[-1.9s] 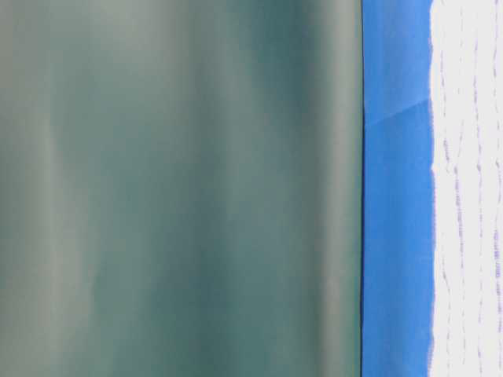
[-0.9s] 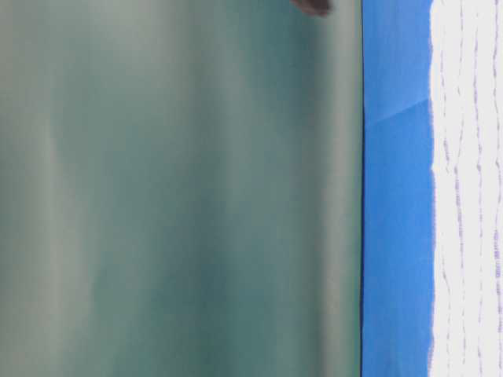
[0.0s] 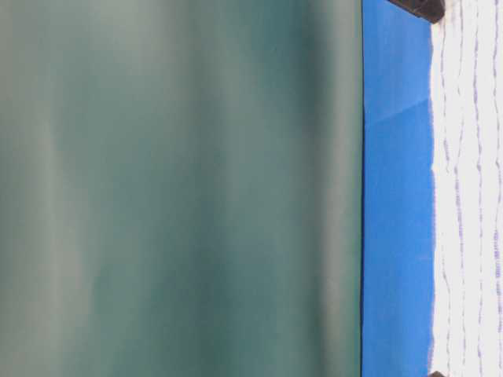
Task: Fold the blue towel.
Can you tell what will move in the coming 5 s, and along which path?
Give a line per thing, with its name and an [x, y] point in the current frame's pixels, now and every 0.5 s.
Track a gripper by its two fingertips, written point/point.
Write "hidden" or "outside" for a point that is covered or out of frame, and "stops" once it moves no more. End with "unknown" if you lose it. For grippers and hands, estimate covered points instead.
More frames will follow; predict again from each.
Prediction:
white towel with blue stripes: [468, 188] [467, 188] [461, 188] [451, 192] [435, 194] [452, 192] [474, 192] hidden hidden hidden hidden
left gripper: [436, 373]/[442, 375] [435, 370]/[442, 373] [409, 365]/[417, 370] [385, 365]/[394, 371] outside outside outside outside outside outside outside
right gripper: [435, 21]/[442, 16] [434, 22]/[441, 17] [406, 27]/[414, 22] [396, 16]/[404, 11] outside outside outside outside outside outside outside

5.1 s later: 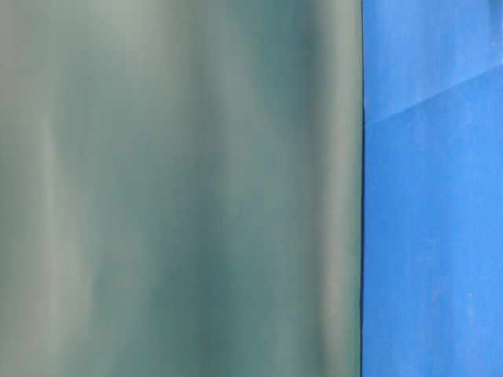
white towel with blue stripes: hidden [484, 216] [459, 201] [434, 181] [412, 124] [389, 43] [414, 34] [427, 79] [441, 122] [447, 134] [457, 157]
left gripper: outside outside outside [384, 297]/[391, 305] [371, 129]/[379, 136] [346, 21]/[354, 22] [386, 0]/[394, 0] [471, 23]/[480, 28] [500, 90]/[501, 99] [501, 119]/[501, 129] [501, 162]/[501, 167]
right gripper: outside outside outside [342, 72]/[349, 67] [293, 86]/[300, 80] [265, 59]/[270, 54] [294, 71]/[300, 66] [321, 133]/[327, 128] [337, 173]/[344, 167] [347, 183]/[353, 177] [359, 191]/[367, 184]

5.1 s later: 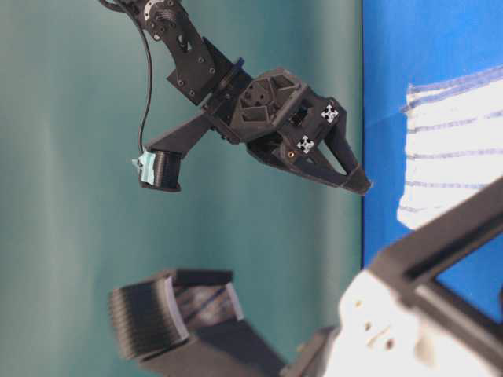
white towel with blue stripes: [460, 163] [460, 163] [460, 163] [460, 163] [460, 163] [460, 163] [460, 163] [456, 160] [456, 160] [431, 162] [426, 159]
left gripper: [501, 173]/[501, 177] [431, 290]/[444, 303] [358, 296]/[370, 306] [285, 301]/[296, 310] [308, 255]/[316, 261] [356, 230]/[363, 234] [395, 213]/[402, 217] [412, 213]/[417, 217] [411, 213]/[415, 217] [346, 210]/[351, 214] [354, 205]/[360, 209]
right gripper: [362, 193]/[370, 185] [305, 166]/[314, 160] [278, 105]/[290, 93] [250, 43]/[266, 25] [292, 62]/[301, 54] [366, 103]/[374, 97] [411, 112]/[418, 106] [416, 104]/[422, 99] [414, 107]/[420, 101] [365, 111]/[372, 105] [362, 108]/[369, 102]

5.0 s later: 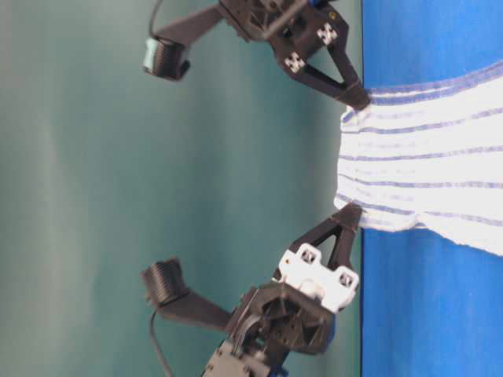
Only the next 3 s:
white towel with blue stripes: [426, 159] [431, 159] [458, 158] [485, 157] [495, 157] stops
left gripper: [354, 205]/[360, 209] [383, 235]/[391, 239] [433, 251]/[438, 259] [483, 267]/[485, 279] [494, 260]/[501, 296] [359, 302]/[375, 327] outside
right gripper: [362, 108]/[369, 102] [394, 73]/[402, 65] [439, 61]/[444, 48] [485, 48]/[487, 30] [501, 49]/[501, 32] [355, 36]/[364, 26] outside

